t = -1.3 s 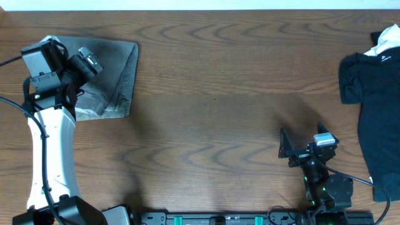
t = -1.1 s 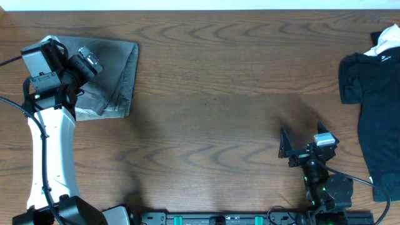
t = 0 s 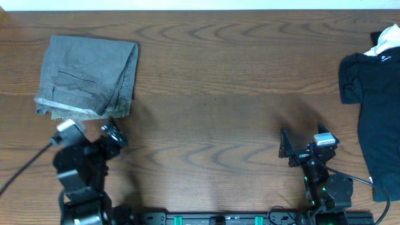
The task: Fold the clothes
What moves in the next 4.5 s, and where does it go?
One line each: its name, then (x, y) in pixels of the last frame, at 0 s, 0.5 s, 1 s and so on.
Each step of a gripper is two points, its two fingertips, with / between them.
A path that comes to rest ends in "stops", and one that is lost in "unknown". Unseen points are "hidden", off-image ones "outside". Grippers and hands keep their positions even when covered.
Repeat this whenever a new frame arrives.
robot's left gripper: (83, 133)/(112, 117) (103, 142)/(130, 130) (104, 135)/(132, 125) (103, 131)/(133, 124) (111, 126)/(145, 128) stops

